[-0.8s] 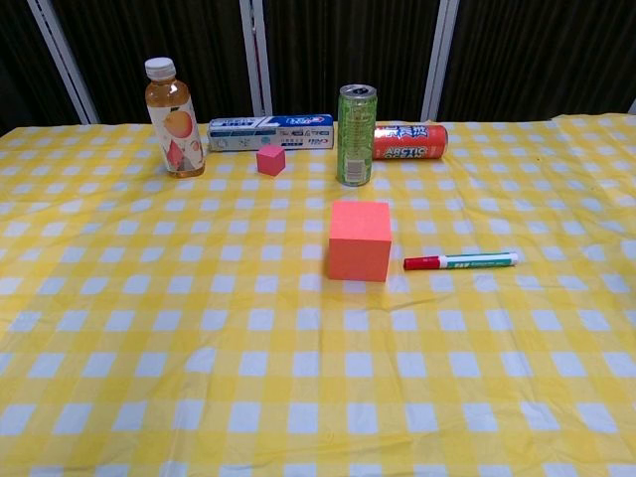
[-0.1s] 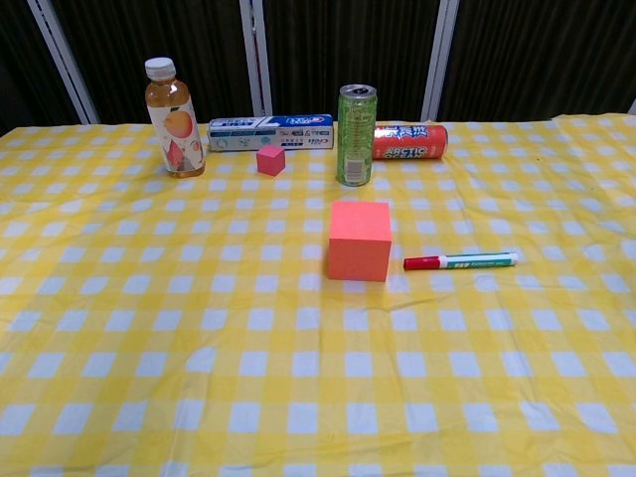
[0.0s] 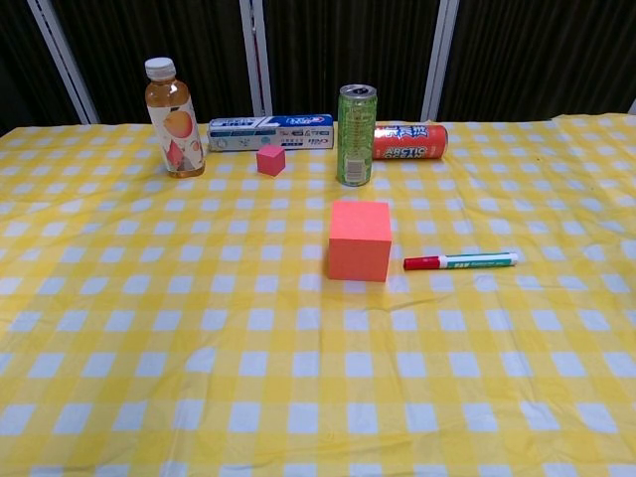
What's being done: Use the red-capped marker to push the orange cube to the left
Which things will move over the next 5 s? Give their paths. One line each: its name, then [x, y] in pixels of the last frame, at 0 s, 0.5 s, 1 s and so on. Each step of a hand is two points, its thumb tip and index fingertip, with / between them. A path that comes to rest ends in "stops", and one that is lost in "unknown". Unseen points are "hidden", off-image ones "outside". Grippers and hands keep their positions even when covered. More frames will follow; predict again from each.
orange cube: [360, 241] [360, 241] [360, 241] [360, 241] [360, 241] [360, 241] [360, 241] [360, 241] [350, 241] [312, 242] [304, 243]
red-capped marker: [461, 261] [461, 261] [461, 261] [461, 261] [461, 261] [455, 256] [452, 242] [459, 223] [443, 237] [403, 243] [417, 238]
robot hand: outside outside [543, 226]/[512, 177] [485, 252]/[466, 216] [466, 260]/[450, 226] [457, 261]/[451, 237] [452, 251]/[453, 235] [458, 232]/[459, 216] [443, 245]/[443, 230] [404, 253]/[404, 236] [418, 247]/[418, 231]

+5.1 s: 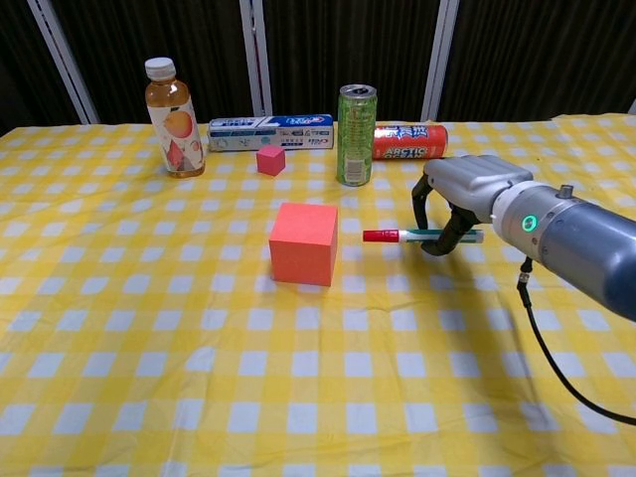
orange cube: [304, 243] [302, 243] [258, 245] [255, 245] [253, 245] [234, 247] [210, 248] stops
red-capped marker: [423, 236] [393, 237] [353, 247] [378, 241] [372, 240] [332, 244] [298, 246] [329, 236] [431, 229] [488, 233] [476, 252]
robot hand: [423, 245]/[423, 230] [395, 247]/[394, 231] [355, 257]/[355, 240] [380, 251]/[380, 235] [373, 250]/[375, 234] [335, 254]/[337, 237] [301, 257]/[304, 239] [332, 246]/[333, 228] [431, 238]/[432, 221] [492, 238]/[489, 219] [508, 228]/[486, 194]

